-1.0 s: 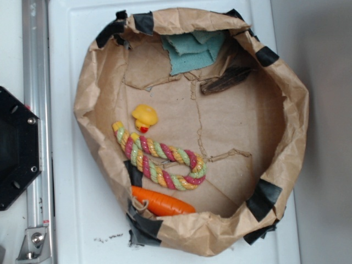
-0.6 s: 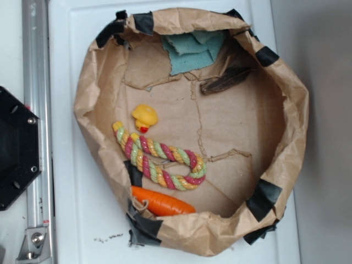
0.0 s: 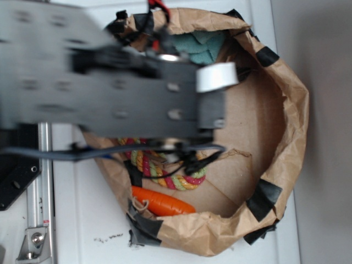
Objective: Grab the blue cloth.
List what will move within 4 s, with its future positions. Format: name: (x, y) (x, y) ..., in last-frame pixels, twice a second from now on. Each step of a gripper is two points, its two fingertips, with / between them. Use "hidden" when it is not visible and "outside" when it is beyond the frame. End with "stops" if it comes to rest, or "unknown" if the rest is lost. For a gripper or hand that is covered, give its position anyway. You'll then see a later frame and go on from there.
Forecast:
dark wood piece: (225, 80) hidden hidden hidden (233, 81) (232, 81) (232, 83) stops
black robot gripper: (164, 74)/(164, 136) (193, 74)/(190, 127) (196, 52)/(191, 101) (198, 45)/(192, 92) (188, 42)/(181, 87) (183, 41)/(177, 84) (202, 38)/(197, 78) (209, 41)/(205, 72) (210, 47)/(207, 63)

